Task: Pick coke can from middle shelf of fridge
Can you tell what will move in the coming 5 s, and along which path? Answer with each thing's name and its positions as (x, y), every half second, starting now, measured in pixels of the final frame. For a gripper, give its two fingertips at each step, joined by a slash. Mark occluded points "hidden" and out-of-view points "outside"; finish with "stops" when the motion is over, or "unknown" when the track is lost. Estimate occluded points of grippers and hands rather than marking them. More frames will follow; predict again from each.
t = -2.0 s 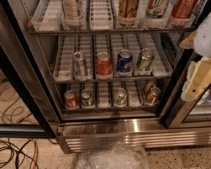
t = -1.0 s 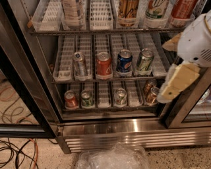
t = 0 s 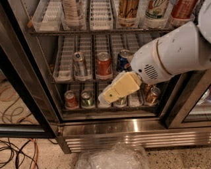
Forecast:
robot gripper with yellow fingers: (100, 100)/(128, 59) (94, 102)/(124, 63) (79, 109)/(111, 71) (70, 115)/(105, 79) (69, 113)/(109, 79) (74, 107)/(116, 77) (79, 102)/(123, 76) (89, 95)/(136, 74) (92, 91)/(141, 72) (85, 95)/(135, 75) (83, 96)/(133, 77)

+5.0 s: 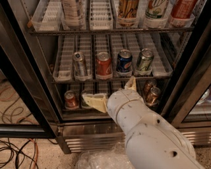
robot gripper with yellow fingers: (83, 96)/(133, 77) (82, 93)/(132, 76) (83, 87)/(133, 77) (83, 77)/(129, 70) (82, 78)/(129, 71) (87, 73)/(118, 71) (87, 70)/(113, 70) (87, 69)/(111, 67) (89, 68)/(111, 67) (92, 68)/(112, 67) (93, 67)/(113, 66)

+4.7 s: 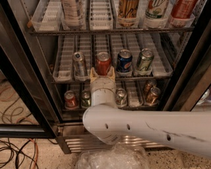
robot gripper with yellow fingers: (93, 68)/(112, 67) (93, 67)/(113, 65) (93, 65)/(113, 64) (93, 63)/(113, 62) (92, 59)/(114, 59) (93, 60)/(113, 60) (94, 60)/(113, 60) (94, 60)/(113, 60) (94, 59)/(114, 59) stops

